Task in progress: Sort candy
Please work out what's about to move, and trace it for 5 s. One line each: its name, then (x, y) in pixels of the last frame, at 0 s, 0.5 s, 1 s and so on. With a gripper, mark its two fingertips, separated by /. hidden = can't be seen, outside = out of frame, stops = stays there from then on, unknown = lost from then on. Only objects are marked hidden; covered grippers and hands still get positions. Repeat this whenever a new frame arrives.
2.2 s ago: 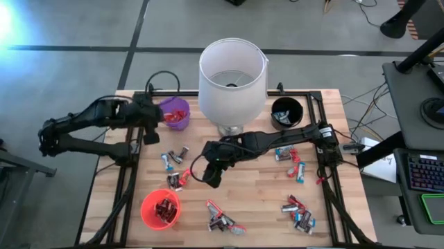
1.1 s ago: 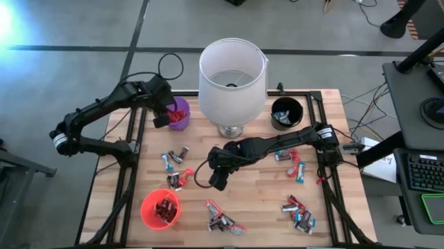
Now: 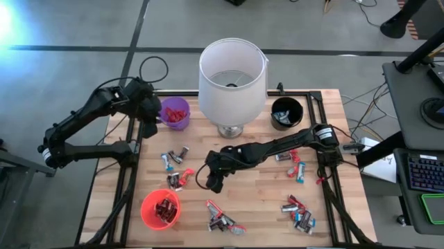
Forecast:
robot's right gripper: (208, 177)/(210, 172) (225, 178)/(227, 173) (236, 186)/(238, 181) (263, 198)/(269, 195) (286, 212)/(292, 212) (300, 216)/(306, 216) (301, 219)/(307, 219) (300, 221)/(307, 221) (301, 223)/(307, 223) stops

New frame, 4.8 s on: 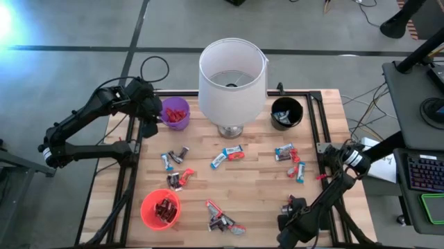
robot's left gripper: (161, 117)/(162, 121) (161, 117)/(162, 121) (161, 117)/(162, 121) (161, 117)/(162, 121) (161, 117)/(162, 122) (161, 121)/(161, 125) (164, 132)/(163, 136) (170, 136)/(167, 142) (177, 134)/(173, 139) (181, 142)/(175, 146) (188, 149)/(182, 153)
robot's right gripper: (303, 224)/(310, 224) (302, 226)/(308, 226) (305, 226)/(306, 226) (308, 225)/(308, 225) (304, 226)/(304, 226) (280, 216)/(280, 216) (260, 207)/(260, 207) (248, 194)/(248, 194) (232, 180)/(232, 180) (217, 174)/(217, 174) (203, 173)/(203, 173)

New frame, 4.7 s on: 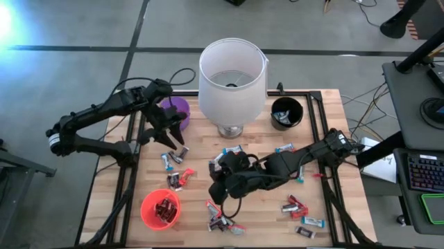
brown chocolate bar: (212, 171) (204, 167) (198, 163) (197, 163) (196, 162) (195, 165) (195, 168) (190, 172) (184, 176) (177, 181) (169, 192)
robot's left gripper: (183, 145)/(177, 149) (193, 149)/(187, 153) (198, 149)/(191, 153) (198, 152)/(191, 156) (197, 155)/(190, 159) (195, 158)/(192, 160) (192, 160)/(192, 160) (185, 164)/(185, 164) (174, 171)/(174, 171) (172, 174)/(172, 174) (167, 188)/(167, 188)
robot's right gripper: (211, 174)/(211, 174) (200, 171)/(200, 171) (197, 167)/(197, 167) (197, 166)/(197, 166) (196, 164)/(196, 164) (195, 164)/(195, 164) (194, 165)/(194, 165) (194, 179)/(196, 174) (213, 188)/(215, 183) (223, 207)/(224, 201) (250, 188)/(251, 182)

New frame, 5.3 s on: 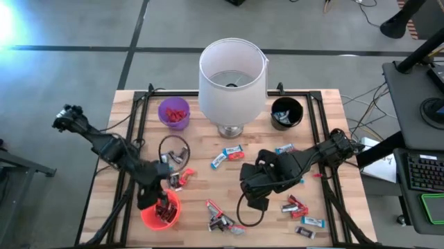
brown chocolate bar: (164, 202) (170, 212) (168, 214) stops
robot's left gripper: (163, 198)/(163, 198) (164, 208)/(164, 209) (160, 206)/(161, 212) (154, 177)/(154, 184) (158, 149)/(160, 155) (171, 155)/(174, 160) (181, 166)/(186, 171) (182, 174)/(187, 179) (183, 174)/(187, 179) (187, 177)/(187, 177) (176, 151)/(176, 151)
robot's right gripper: (253, 185)/(254, 179) (254, 186)/(255, 179) (253, 185)/(254, 179) (248, 174)/(252, 169) (252, 169)/(257, 166) (254, 170)/(259, 165) (255, 170)/(258, 165) (255, 172)/(259, 166) stops

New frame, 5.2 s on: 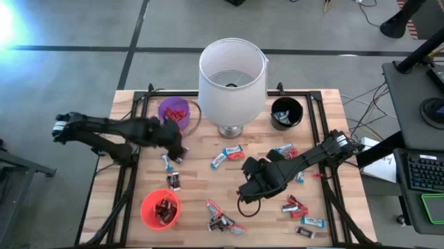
red candy bar: hidden (170, 109) (176, 111) (178, 114) stops
robot's left gripper: (173, 137)/(173, 137) (165, 112)/(165, 112) (169, 105)/(172, 109) (171, 106)/(175, 112) (171, 106)/(174, 112) (175, 115)/(177, 121) (170, 119)/(172, 125) stops
robot's right gripper: (257, 174)/(260, 169) (256, 174)/(260, 170) (256, 175)/(261, 171) (264, 180)/(269, 178) (281, 198)/(287, 198) (283, 202)/(286, 197) (290, 206)/(290, 202) (286, 218)/(285, 215) (286, 217)/(286, 214) (279, 227)/(280, 224) (282, 218)/(281, 209)

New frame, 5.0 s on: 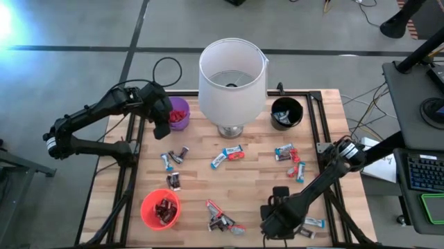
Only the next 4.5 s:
brown and silver chocolate bar: hidden hidden hidden hidden hidden hidden (230, 178) (206, 165) (186, 159) (174, 155)
robot's left gripper: (169, 119)/(171, 125) (169, 119)/(170, 125) (169, 119)/(170, 125) (168, 119)/(170, 125) (169, 121)/(170, 127) (169, 127)/(170, 133) (178, 136)/(176, 141) (180, 147)/(176, 152) (182, 148)/(178, 154) (175, 138)/(173, 145)
robot's right gripper: (282, 218)/(281, 209) (287, 216)/(286, 207) (288, 213)/(287, 204) (288, 211)/(288, 209) (281, 207)/(281, 207) (259, 195)/(259, 195) (227, 180)/(227, 180) (202, 166)/(202, 166) (180, 159)/(180, 158) (175, 153)/(175, 152)

